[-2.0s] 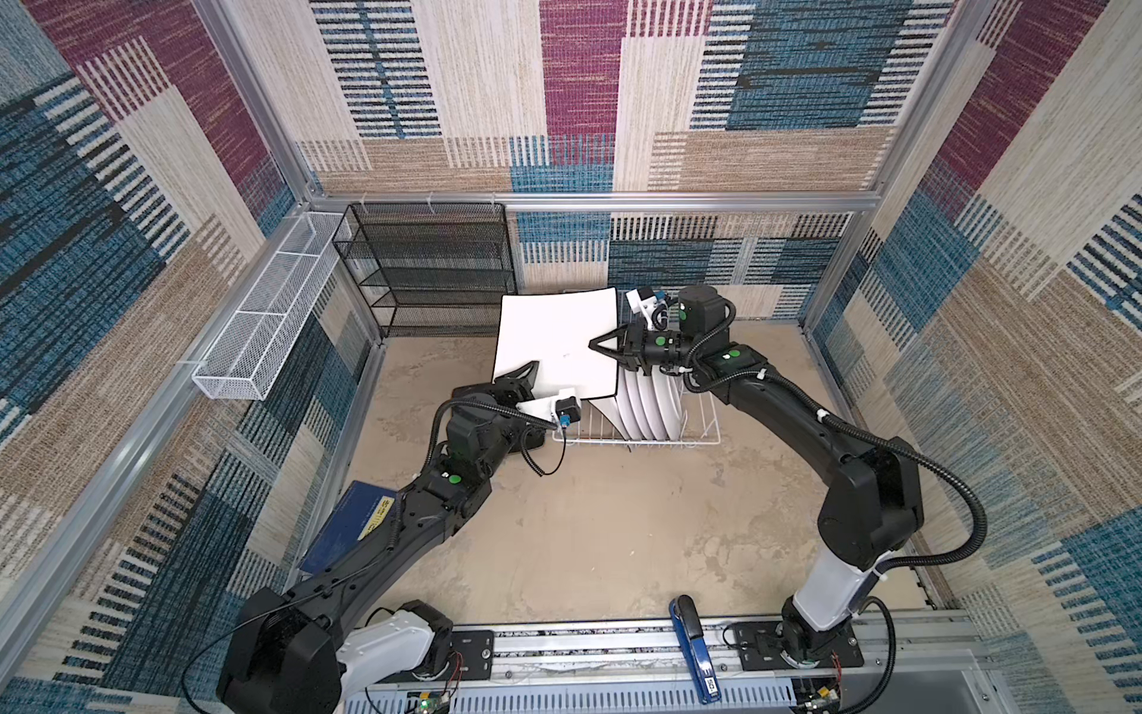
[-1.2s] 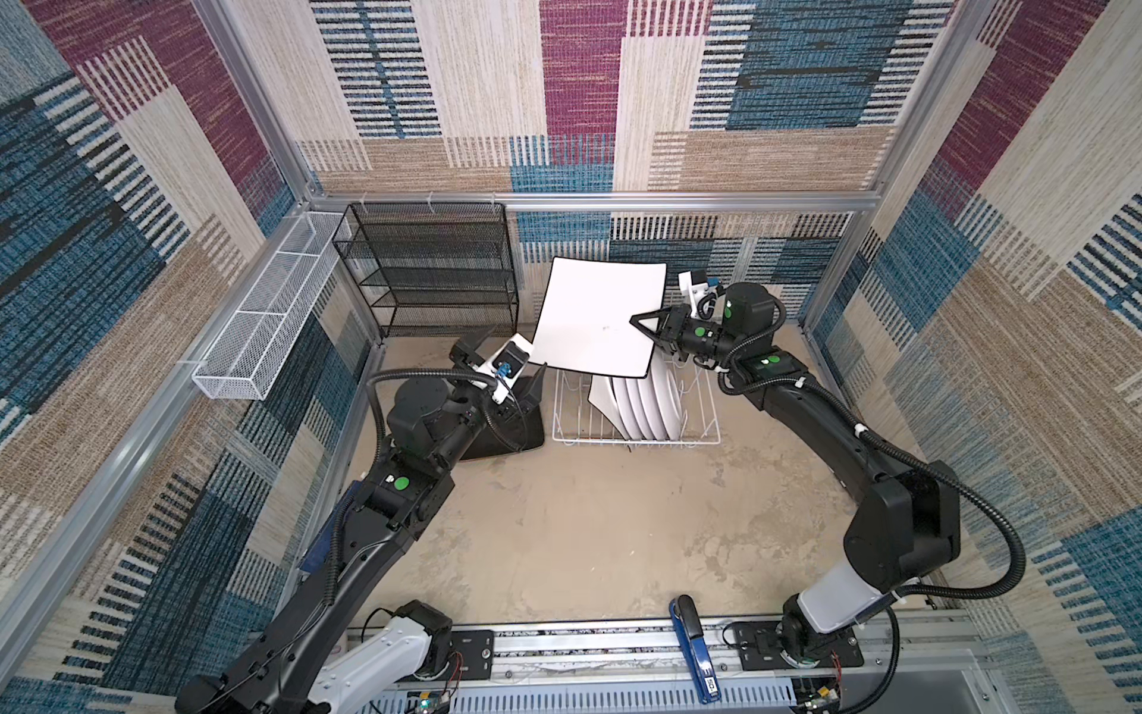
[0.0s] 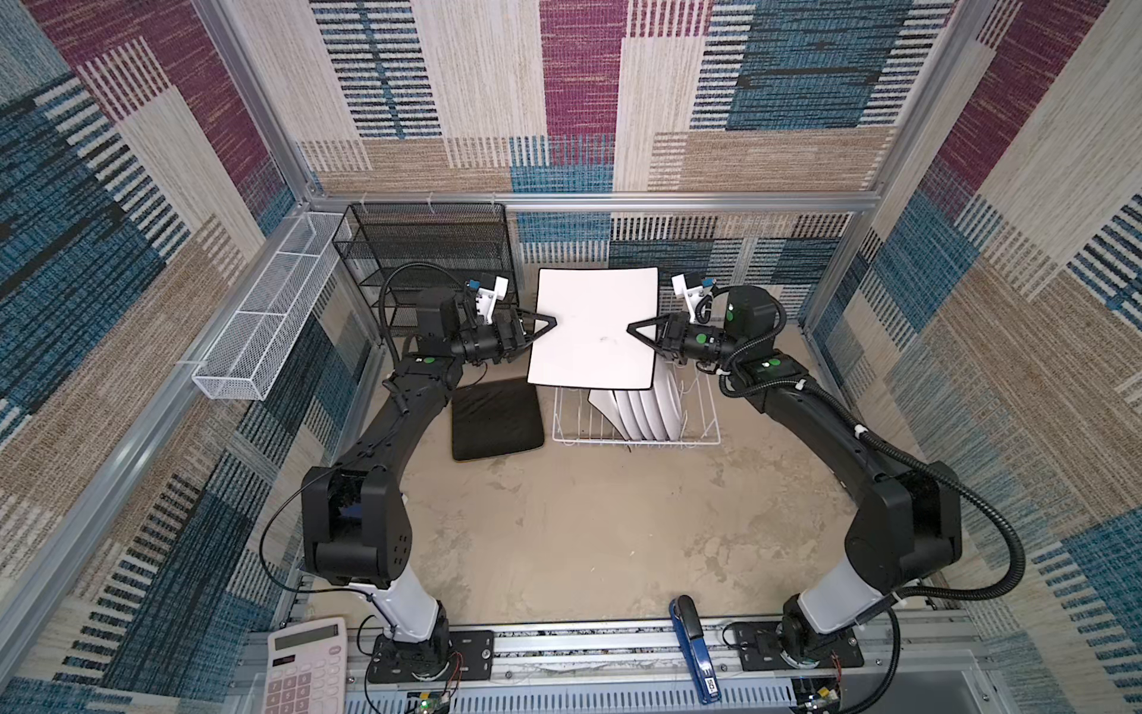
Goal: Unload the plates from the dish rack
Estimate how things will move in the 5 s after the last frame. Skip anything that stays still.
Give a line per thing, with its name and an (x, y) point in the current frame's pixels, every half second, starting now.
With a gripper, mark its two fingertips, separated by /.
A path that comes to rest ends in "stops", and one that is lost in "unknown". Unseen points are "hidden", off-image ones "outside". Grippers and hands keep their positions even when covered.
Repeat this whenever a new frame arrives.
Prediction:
white square plate with black rim: (594, 328) (589, 328) (587, 330) (581, 329) (564, 326) (528, 325) (484, 348) (476, 380) (484, 388) (489, 394) (488, 399)
robot's left gripper: (542, 335)/(555, 322) (557, 338)/(561, 332) (559, 338)/(560, 337) (557, 338)/(558, 336) (536, 332)/(538, 330) (499, 332)/(502, 330) (457, 351)/(461, 350) (450, 382)/(454, 379) (458, 391)/(461, 388) (464, 397)/(467, 394) (463, 405)/(465, 402)
robot's right gripper: (629, 326)/(631, 329) (624, 327)/(625, 329) (621, 329)/(623, 331) (622, 330)/(624, 333) (628, 313)/(643, 319) (621, 332)/(651, 320) (601, 364)/(633, 341) (594, 374)/(625, 349) (594, 375)/(625, 351) stops

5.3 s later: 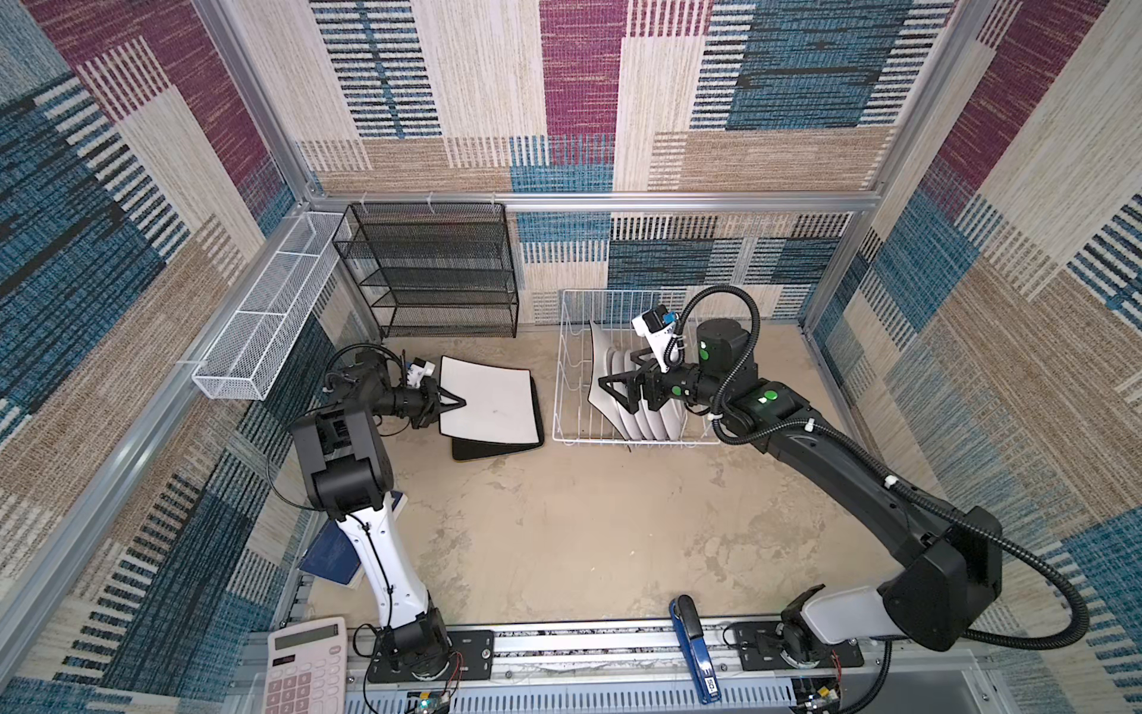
robot's left gripper: (463, 407)/(465, 404) (461, 417)/(467, 408) (457, 422)/(467, 408) (454, 424)/(466, 408) (453, 427)/(468, 411) (458, 428)/(473, 412) (448, 432)/(468, 414) (439, 427)/(462, 411) (450, 379)/(473, 367) (515, 355)/(540, 351) (574, 369)/(601, 367)
robot's right gripper: (600, 382)/(630, 358) (600, 382)/(631, 357) (600, 382)/(631, 358) (598, 382)/(628, 358) (596, 380)/(625, 356) (595, 381)/(625, 357) (596, 381)/(625, 358) (597, 380)/(627, 356) (605, 375)/(638, 353) (620, 381)/(657, 362) (633, 379)/(671, 365)

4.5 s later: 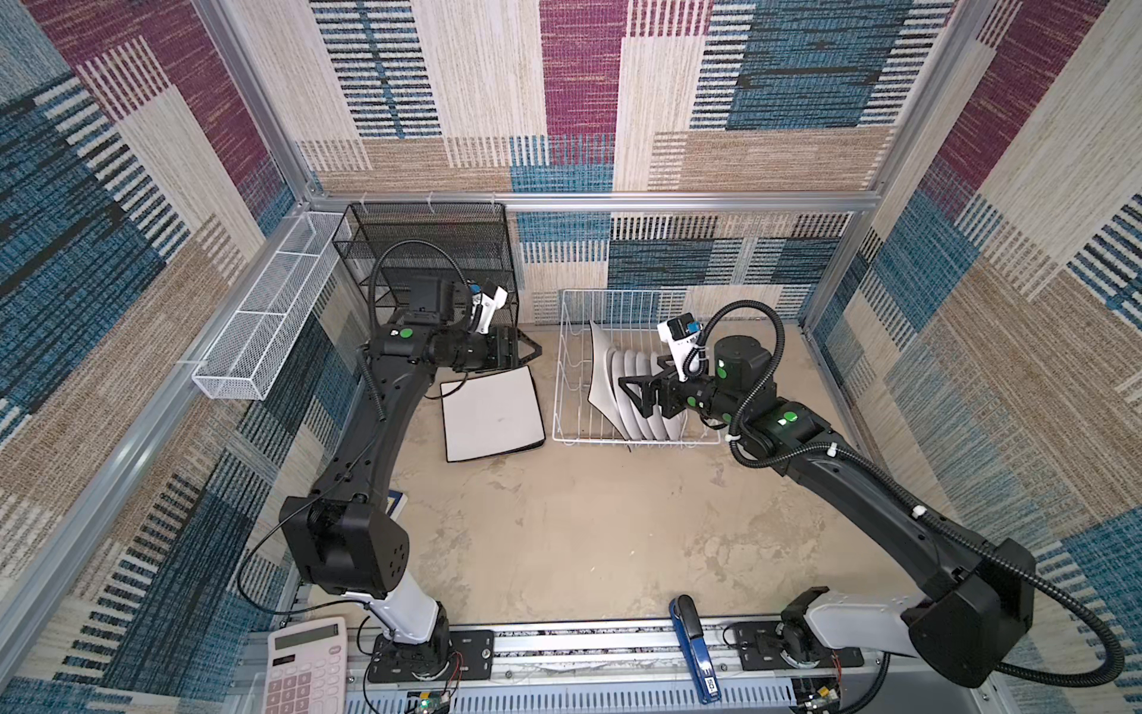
white square plate with black rim: (607, 382) (607, 382) (607, 382) (607, 382) (603, 381) (605, 380) (607, 379) (604, 374) (597, 366) (582, 350) (564, 333)
robot's left gripper: (515, 355)/(540, 351) (574, 369)/(601, 367) (595, 368)/(619, 367) (600, 369)/(614, 368) (606, 370)/(611, 368) (609, 372)/(614, 370) (610, 370)/(615, 368) (604, 360)/(609, 359) (595, 351)/(600, 350) (586, 340)/(591, 339) (563, 333)/(569, 335)
robot's right gripper: (620, 381)/(657, 362) (633, 379)/(671, 365) (644, 379)/(681, 369) (647, 380)/(684, 371) (649, 380)/(687, 371) (650, 380)/(688, 371) (650, 379)/(689, 369) (653, 377)/(691, 367) (655, 373)/(693, 362) (650, 364)/(688, 355) (646, 351)/(681, 349)

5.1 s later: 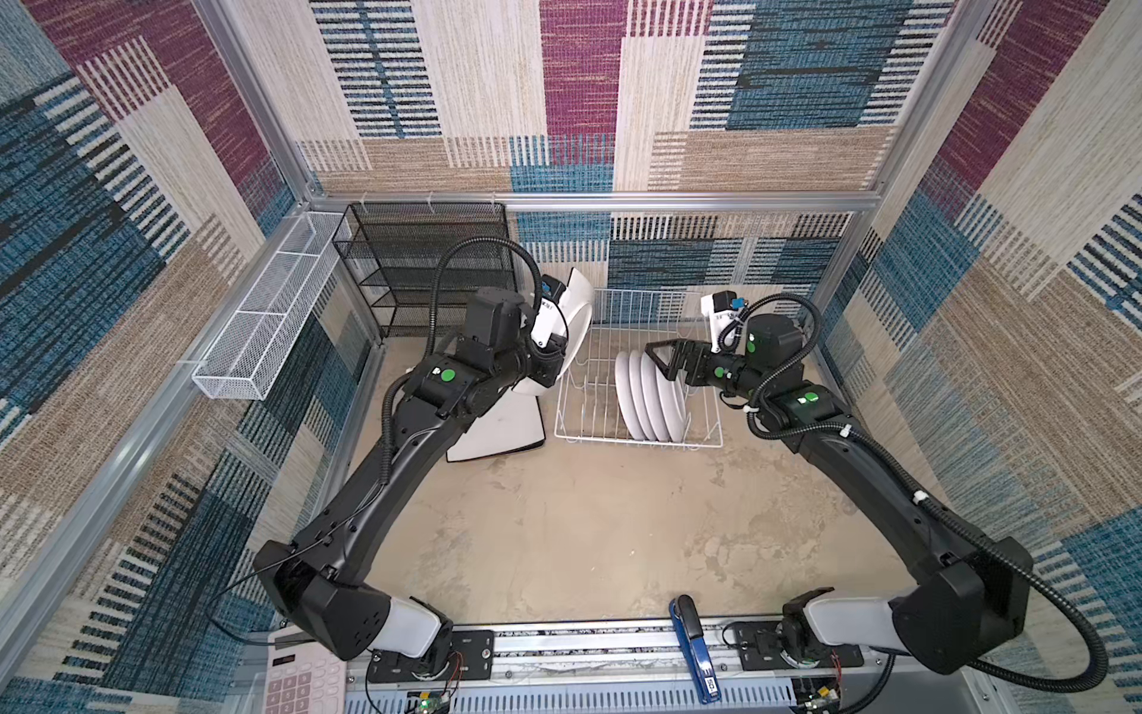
white square plate with black rim: (562, 332) (571, 346) (578, 352) (590, 355) (591, 353) (600, 347) (610, 340) (628, 328) (624, 333) (614, 339) (610, 337)
robot's left gripper: (560, 338)/(566, 341) (563, 367)/(566, 374) (574, 373)/(576, 379) (588, 375)/(589, 380) (589, 376)/(590, 381) (588, 373)/(590, 380) (572, 354)/(597, 397) (555, 339)/(598, 380) (536, 331)/(571, 337) (569, 351)/(585, 339) (584, 350)/(587, 344)
robot's right gripper: (648, 347)/(680, 349) (643, 331)/(662, 346) (634, 333)/(649, 351) (617, 349)/(629, 362) (619, 358)/(623, 364) (621, 355)/(622, 357) (641, 343)/(643, 347) (658, 336)/(660, 339) (654, 339)/(656, 342) (645, 344)/(646, 347) (640, 342)/(641, 345)

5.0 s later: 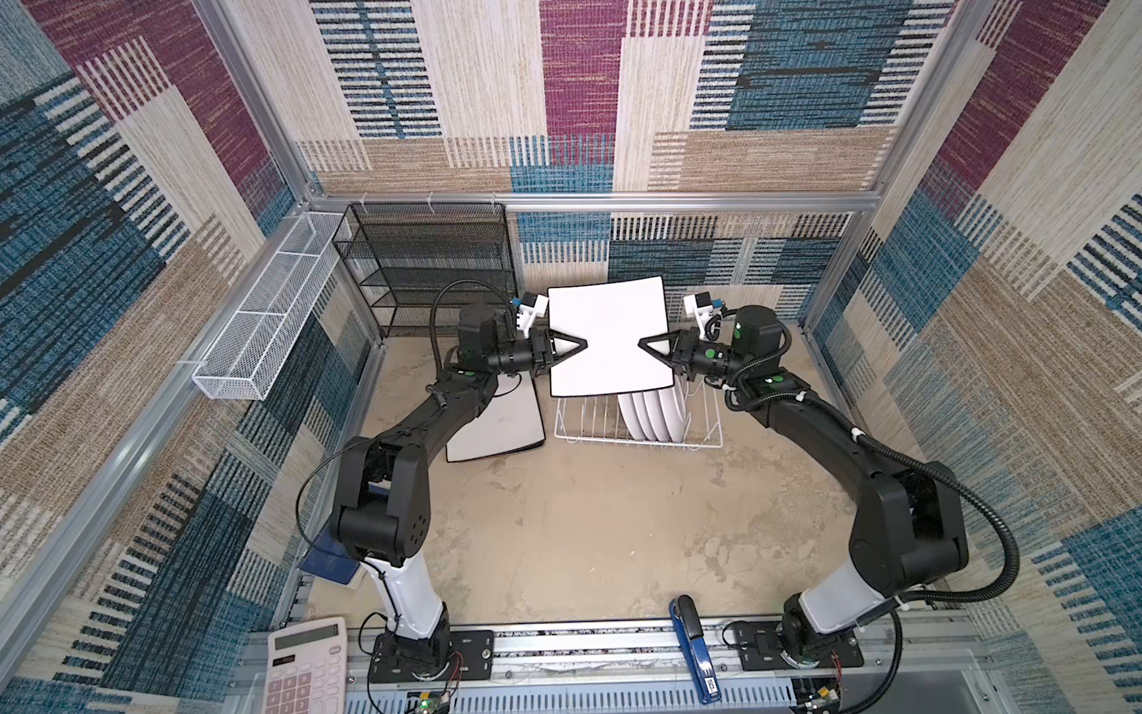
white square plate with black rim: (610, 337) (610, 334) (612, 343) (598, 339) (548, 334) (500, 357) (486, 372) (485, 385) (488, 394) (486, 401) (483, 406)
robot's left gripper: (584, 350)/(587, 344) (586, 345)/(587, 342) (585, 349)/(586, 347) (570, 345)/(572, 343) (523, 340)/(526, 339) (476, 363)/(480, 361) (461, 378)/(465, 375) (463, 390)/(467, 388) (467, 401)/(470, 398) (465, 406)/(469, 402) (460, 416)/(468, 408)
robot's right gripper: (640, 342)/(641, 345) (640, 340)/(641, 343) (641, 327)/(650, 341) (657, 318)/(681, 322) (647, 346)/(676, 332) (607, 377)/(637, 355) stops

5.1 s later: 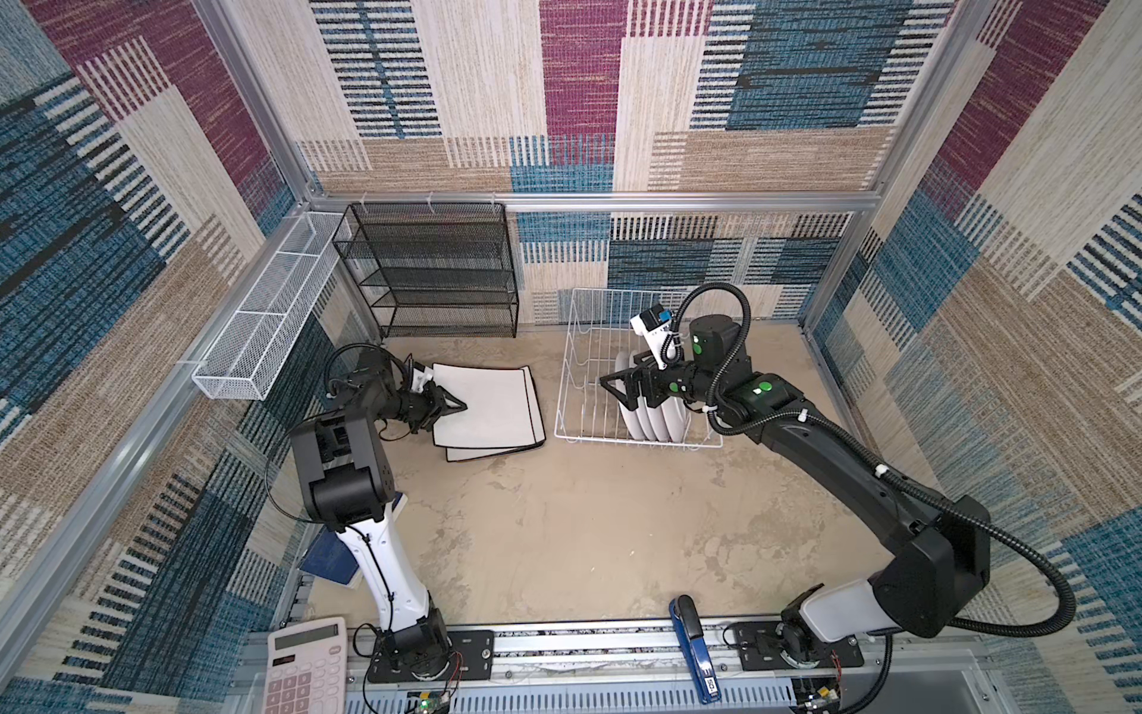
robot's left gripper: (459, 417)/(467, 407) (453, 423)/(466, 409) (445, 423)/(461, 409) (438, 411)/(455, 396) (452, 365)/(473, 353) (517, 356)/(542, 352) (582, 376)/(607, 375) (604, 380)/(622, 379) (612, 384)/(624, 382) (622, 389)/(631, 387) (634, 391)/(637, 390)
robot's right gripper: (601, 381)/(633, 360) (601, 381)/(633, 360) (601, 382)/(633, 361) (602, 380)/(634, 360) (615, 370)/(652, 349) (637, 374)/(678, 351) (653, 401)/(692, 384) (661, 410)/(701, 396) stops

